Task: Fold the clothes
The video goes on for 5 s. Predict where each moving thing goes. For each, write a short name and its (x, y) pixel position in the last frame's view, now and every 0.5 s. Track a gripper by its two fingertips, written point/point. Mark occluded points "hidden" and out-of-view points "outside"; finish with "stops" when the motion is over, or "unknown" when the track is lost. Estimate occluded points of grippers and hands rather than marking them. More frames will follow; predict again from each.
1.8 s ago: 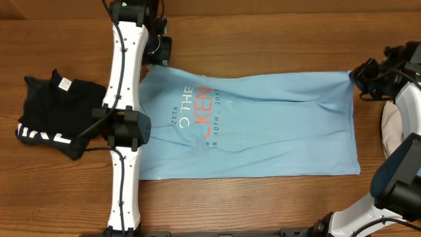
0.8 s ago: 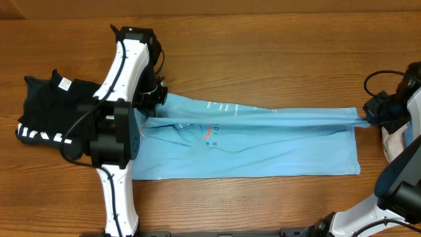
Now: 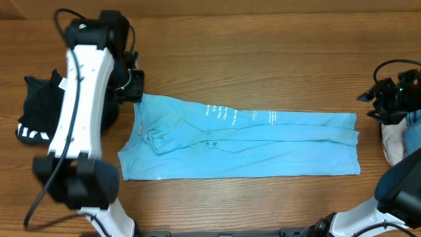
light blue T-shirt: (234, 142) (234, 142) (234, 142) (234, 142) (234, 142) (232, 141) (227, 141) (221, 140) (203, 140) (199, 140) (197, 140)
robot's left gripper: (125, 104)/(141, 104) (110, 108)/(134, 103) (110, 96)/(146, 88) (110, 93)/(146, 87) (110, 93)/(146, 87) (110, 93)/(146, 86) (111, 92)/(145, 87) (72, 79)/(114, 71) stops
robot's right gripper: (358, 99)/(368, 113) (346, 86)/(363, 108) (357, 126)/(377, 151) (341, 135)/(351, 150) (342, 144)/(344, 146) (341, 138)/(351, 148) (342, 146)/(343, 147) (310, 123)/(311, 123) (225, 132)/(226, 132) (187, 137)/(198, 137) (229, 140)/(229, 140)

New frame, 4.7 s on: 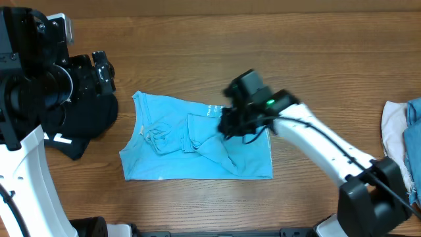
robot's left gripper: (71, 80)/(114, 71) (71, 79)/(114, 70) (72, 80)/(116, 71) (116, 132)/(146, 122) (134, 129)/(154, 122) (155, 135)/(162, 134) (139, 123)/(140, 123) (196, 126)/(197, 126) (217, 135)/(227, 135) (181, 117)/(181, 117) (229, 112)/(229, 112)
robot's right gripper: (219, 130)/(219, 130) (203, 154)/(203, 154) (206, 134)/(206, 134) (221, 99)/(223, 100) (229, 119)/(231, 119) (230, 120)/(232, 121) (287, 101)/(288, 101) (291, 102)/(292, 103) (290, 103)/(292, 104) (290, 108)/(292, 109) (290, 108)/(292, 109)

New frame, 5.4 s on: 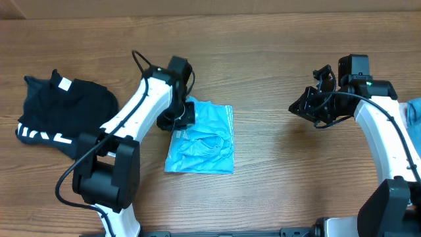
light blue T-shirt: (202, 138) (202, 138) (203, 138) (203, 138) (204, 138) (205, 137) (205, 137) (207, 140) (209, 142) (234, 152) (216, 124)
robot's left gripper: (183, 128)/(183, 128) (223, 112)/(223, 112) (205, 129)/(205, 129) (205, 103)/(207, 103) (219, 105)/(223, 105) (224, 112)/(224, 112) (186, 140)/(186, 140) (237, 165)/(238, 165) (168, 135)/(190, 134) (215, 144)/(217, 144) (227, 141)/(227, 141)

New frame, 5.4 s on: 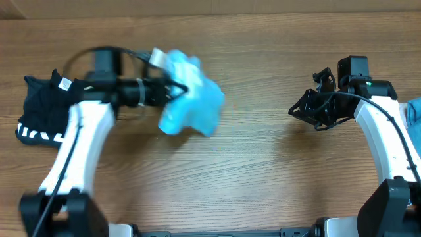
light blue T-shirt: (191, 94) (78, 84) (66, 66) (74, 67) (74, 81) (64, 110) stops
robot's left gripper: (188, 91)/(188, 91) (67, 74)/(68, 74) (42, 56)/(42, 56) (53, 71)/(54, 70) (60, 81)/(61, 80) (20, 139)/(31, 118) (59, 97)/(59, 97) (44, 82)/(52, 75) (74, 129)/(118, 129) (66, 129)/(112, 127) (66, 129)/(112, 127)
robot's right gripper: (289, 112)/(293, 114) (289, 115)/(293, 117) (289, 118)/(293, 120) (289, 118)/(293, 120) (289, 119)/(293, 121) (289, 118)/(293, 120) (289, 116)/(293, 119) (289, 118)/(293, 121) (314, 113)/(353, 101) (315, 128)/(356, 114) (276, 160)/(305, 147)

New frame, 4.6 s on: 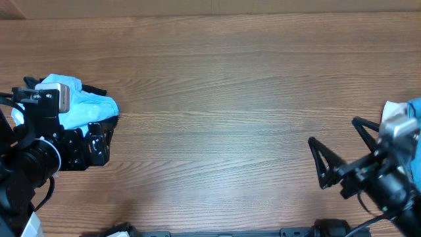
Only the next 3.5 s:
robot's left gripper: (66, 129)/(112, 127) (66, 129)/(112, 127) (68, 128)/(114, 126) (98, 112)/(142, 129) (133, 142)/(166, 160) (137, 145)/(168, 161) stops
robot's right gripper: (311, 136)/(352, 118) (274, 163)/(302, 150) stops

